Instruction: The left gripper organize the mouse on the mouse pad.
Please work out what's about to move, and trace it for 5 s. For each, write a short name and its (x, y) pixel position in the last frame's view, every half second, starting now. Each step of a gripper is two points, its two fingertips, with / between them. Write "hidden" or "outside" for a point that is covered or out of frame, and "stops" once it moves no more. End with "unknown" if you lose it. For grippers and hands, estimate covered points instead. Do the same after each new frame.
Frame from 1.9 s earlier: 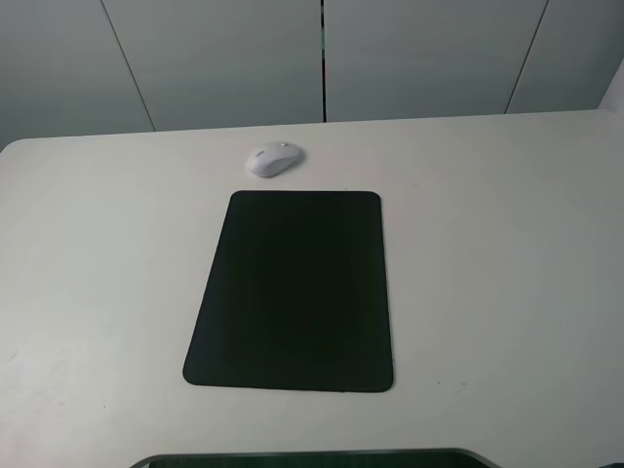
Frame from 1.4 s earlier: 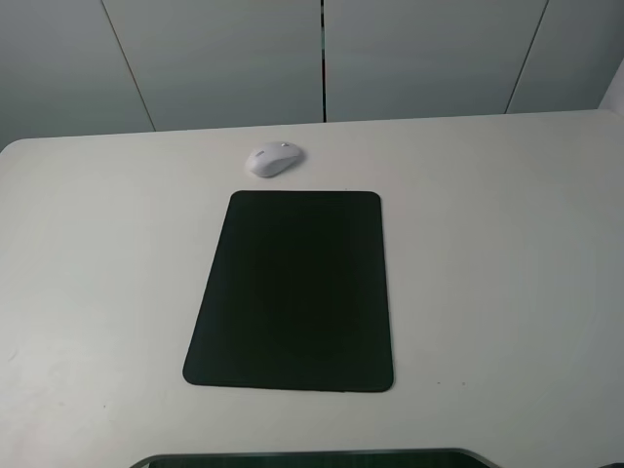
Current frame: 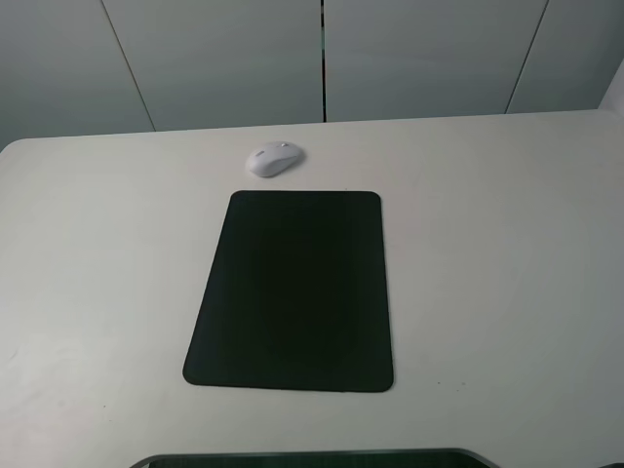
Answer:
black robot gripper: outside outside (30, 83)/(0, 66) (144, 70)/(88, 48) (189, 97)/(144, 79) (230, 127)/(199, 112) (268, 152)/(246, 140) (282, 159)/(256, 144) (289, 165)/(261, 147) stops

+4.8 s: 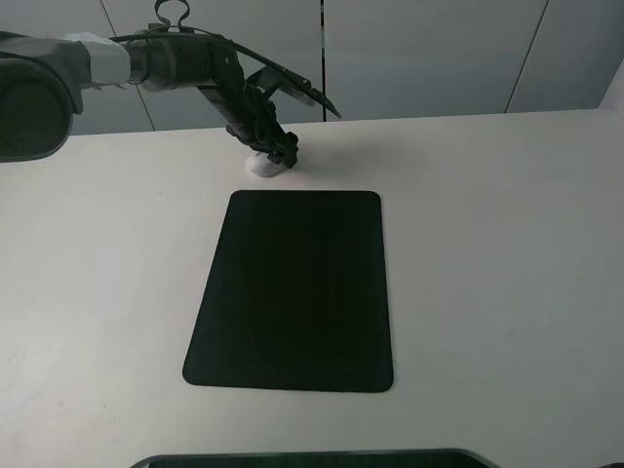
white computer mouse: (274, 159) (273, 159) (272, 159) (273, 160) (273, 161) (274, 153) (271, 141) (269, 137) (300, 143) (310, 135) (292, 160)
black robot gripper: (291, 167)/(262, 149) (291, 170)/(262, 151) (291, 173)/(262, 152) (288, 173)/(264, 153) (286, 173)/(264, 154) (287, 165)/(264, 146) (286, 152)/(259, 134) (286, 150)/(256, 130) (314, 158)/(286, 136) (325, 151)/(296, 127) (311, 176)/(280, 153)

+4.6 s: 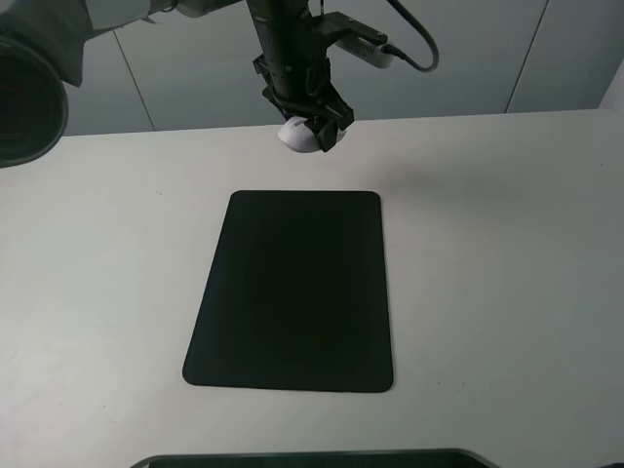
white computer mouse: (311, 134) (290, 164) (278, 193) (291, 217) (291, 226) (291, 233) (290, 237) stops
black robot gripper: (327, 150)/(297, 126) (308, 180)/(278, 156) (298, 208)/(267, 185) (311, 229)/(278, 207) (309, 239)/(277, 217) (311, 250)/(276, 225) (311, 255)/(273, 228) (311, 256)/(270, 228) (305, 251)/(262, 223) (277, 221)/(232, 194) (253, 194)/(205, 166)

